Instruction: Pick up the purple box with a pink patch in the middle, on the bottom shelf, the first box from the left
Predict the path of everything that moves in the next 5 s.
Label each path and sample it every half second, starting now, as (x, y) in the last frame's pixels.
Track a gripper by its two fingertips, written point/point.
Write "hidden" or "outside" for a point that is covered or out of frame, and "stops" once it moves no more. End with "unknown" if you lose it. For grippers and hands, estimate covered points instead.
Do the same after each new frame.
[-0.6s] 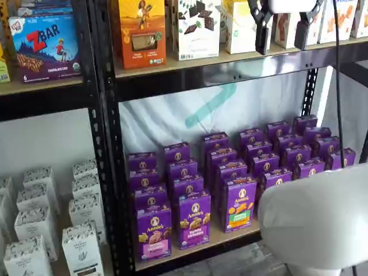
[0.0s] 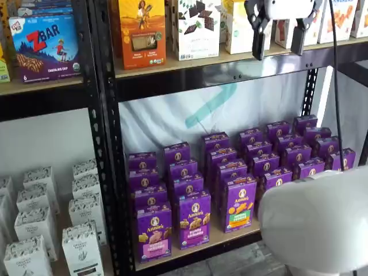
white robot gripper with black fingers: (259, 59)/(297, 55) (252, 89)/(289, 85) (245, 120)/(281, 115) (237, 154)/(271, 148) (229, 179)/(262, 172) (223, 195)/(255, 188) (217, 211)/(247, 204) (207, 222)/(237, 215) (194, 226)/(223, 219) (184, 223)/(212, 216) (178, 221)/(205, 214)

